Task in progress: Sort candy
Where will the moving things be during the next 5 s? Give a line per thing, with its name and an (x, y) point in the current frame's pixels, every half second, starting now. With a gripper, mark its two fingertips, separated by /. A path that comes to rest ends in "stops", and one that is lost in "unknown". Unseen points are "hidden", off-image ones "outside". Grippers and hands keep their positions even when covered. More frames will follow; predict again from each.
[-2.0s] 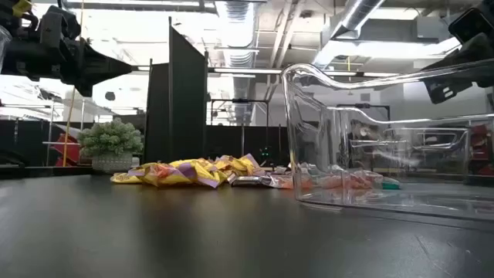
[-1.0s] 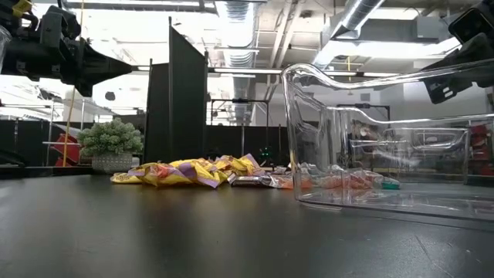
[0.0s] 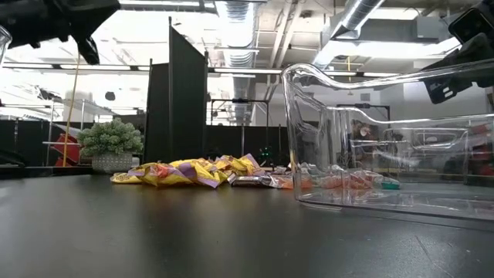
small yellow candy packet: (126, 178) (126, 178) (126, 178) (126, 178) (126, 178) (129, 173) (138, 95) hidden hidden hidden hidden
robot's left gripper: (119, 0)/(119, 0) (159, 19)/(158, 16) (157, 112)/(157, 111) (132, 156)/(125, 157) (133, 182)/(125, 187) (130, 178)/(129, 180) (128, 92)/(127, 91) outside outside outside outside
robot's right gripper: (423, 72)/(423, 72) (422, 68)/(422, 68) outside outside (400, 4)/(400, 4) (398, 9)/(398, 9) (398, 9)/(398, 9) (394, 23)/(394, 23) stops

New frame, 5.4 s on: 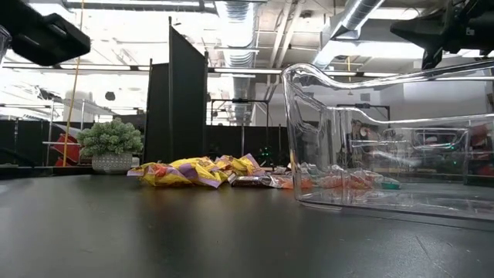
small yellow candy packet: hidden (40, 171) (90, 180) (94, 179) stops
clear plastic bin: (2, 48) (22, 124) (60, 137) (65, 139) stops
yellow and purple candy bag: hidden (14, 161) (54, 172) (59, 172) stops
yellow and purple candy bag: (164, 170) (164, 170) (164, 170) (164, 170) (164, 170) (164, 170) (164, 170) (163, 166) (126, 122) (89, 78) (56, 129)
robot's left gripper: outside (48, 126)/(35, 126) (100, 128)/(98, 131) (108, 88)/(104, 87) (171, 90)/(171, 90) (176, 138)/(171, 136) (171, 170)/(166, 171) (163, 165)/(162, 166) (167, 94)/(166, 94) (98, 50)/(97, 49) (57, 120)/(44, 117)
robot's right gripper: (393, 26)/(393, 26) (393, 27)/(393, 27) (393, 27)/(393, 27) (392, 33)/(392, 33) (393, 28)/(393, 28) (394, 25)/(394, 25) (394, 26)/(394, 26) (393, 26)/(393, 26) (392, 34)/(392, 34) (393, 29)/(391, 32) (363, 34)/(360, 45)

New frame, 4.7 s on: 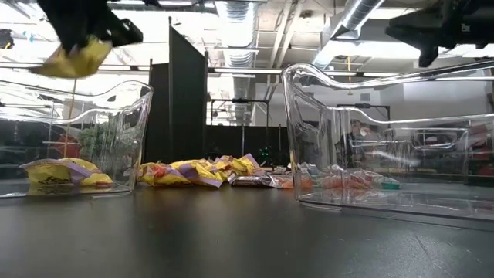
yellow and purple candy bag: (74, 60) (49, 152) stops
pale green wrapped candy: hidden hidden hidden hidden hidden hidden (355, 156) (372, 107) (413, 134) (430, 174) (430, 174)
robot's left gripper: (71, 69)/(69, 68) (61, 128)/(22, 122) (105, 74)/(67, 57) (147, 38)/(132, 29) (166, 52)/(161, 50) (173, 54)/(172, 52) (173, 57)/(172, 56) (172, 58)/(171, 55) (171, 58)/(171, 55) stops
robot's right gripper: (388, 20)/(385, 29) (346, 55)/(344, 60) (322, 118)/(318, 120) (349, 153)/(342, 156) (358, 174)/(351, 176) (352, 183)/(349, 182) (353, 155)/(353, 155) (384, 102)/(384, 102) (406, 122)/(410, 119) (361, 106)/(359, 106) (395, 148)/(386, 151)

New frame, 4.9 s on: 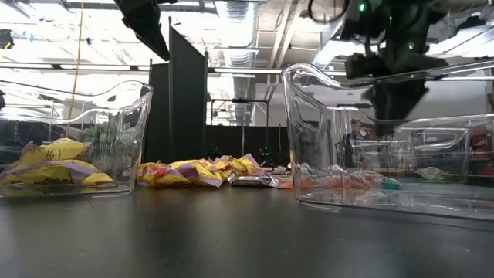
teal wrapped candy: (390, 185) (390, 185) (390, 185) (390, 185) (384, 182) (372, 137) (379, 115) (392, 129) (406, 162) (411, 175) (411, 175)
robot's left gripper: (169, 59)/(168, 57) (169, 59)/(168, 57) (169, 59)/(168, 57) (170, 59)/(169, 56) (170, 59)/(169, 56) (170, 59)/(169, 56) (169, 60)/(169, 56) (169, 59)/(170, 56) (166, 82)/(165, 82) (171, 82)/(172, 81) (193, 59)/(193, 53)
robot's right gripper: (390, 138)/(381, 140) (393, 162)/(385, 164) (394, 160)/(380, 162) (404, 188)/(384, 184) (394, 186)/(386, 185) (383, 142)/(382, 142) (378, 103)/(378, 103) (396, 121)/(404, 118) (367, 121)/(357, 120) (370, 164)/(355, 161) (369, 186)/(356, 181)

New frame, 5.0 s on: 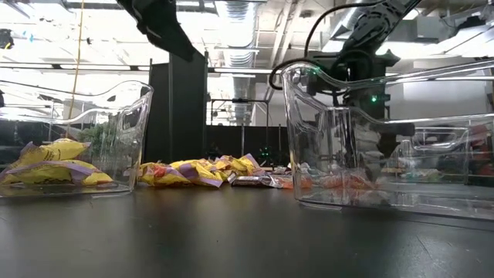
red wrapped candy: (361, 181) (356, 155) (378, 106) (384, 134) (389, 163) (391, 175) stops
robot's left gripper: (193, 59)/(193, 53) (188, 77)/(190, 73) (198, 127)/(200, 128) (204, 146)/(209, 146) (200, 168)/(203, 165) (204, 156)/(204, 156) (203, 154)/(204, 152) (198, 164)/(200, 159) (208, 165)/(209, 162) (209, 163)/(209, 163) (217, 147)/(217, 147)
robot's right gripper: (369, 186)/(356, 181) (355, 145)/(354, 145) (384, 105)/(384, 105) (399, 116)/(405, 112) (388, 116)/(398, 110) (378, 112)/(387, 107) (374, 110)/(382, 105) (370, 108)/(379, 104) stops

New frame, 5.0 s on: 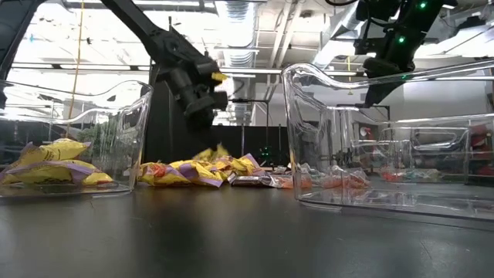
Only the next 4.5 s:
yellow and purple candy bag: (211, 158) (211, 96) (135, 82) (80, 112) (67, 137) (70, 139) stops
robot's left gripper: (217, 147)/(217, 147) (208, 79)/(208, 79) (139, 38)/(139, 38) (95, 97)/(93, 96) (99, 116)/(76, 103) (104, 116)/(77, 106) (114, 115)/(90, 100) (101, 99)/(62, 74) (98, 113)/(63, 94) (99, 115)/(63, 97)
robot's right gripper: (366, 106)/(375, 103) (355, 100)/(363, 97) (333, 84)/(335, 86) (329, 132)/(325, 131) (304, 149)/(305, 147) (299, 168)/(300, 164) (299, 167)/(303, 164) stops

